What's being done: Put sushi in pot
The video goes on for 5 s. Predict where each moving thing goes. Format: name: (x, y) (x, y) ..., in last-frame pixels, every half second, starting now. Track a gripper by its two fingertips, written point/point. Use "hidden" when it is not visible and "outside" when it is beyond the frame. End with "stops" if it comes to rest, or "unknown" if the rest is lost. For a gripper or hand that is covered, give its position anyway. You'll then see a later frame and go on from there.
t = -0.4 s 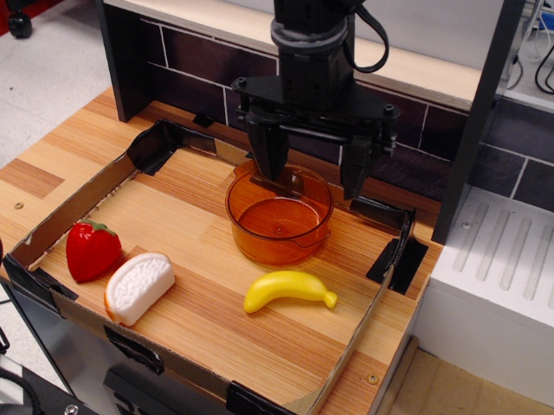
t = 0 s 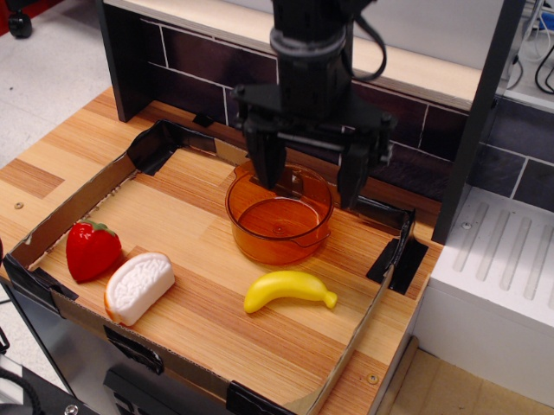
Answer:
white and orange toy sushi: (139, 288) (139, 288) (139, 288) (139, 288) (139, 290) (139, 293) (151, 278) (231, 214) (281, 178) (278, 193) (281, 212)
black robot gripper: (269, 188)/(347, 207) (227, 202)/(291, 232) (185, 217)/(236, 256) (143, 232)/(180, 280) (136, 252)/(166, 296) (139, 274)/(163, 309) (151, 258)/(174, 289) (222, 201)/(255, 220) (265, 169)/(305, 183) (262, 181)/(301, 200) (254, 185)/(304, 213)

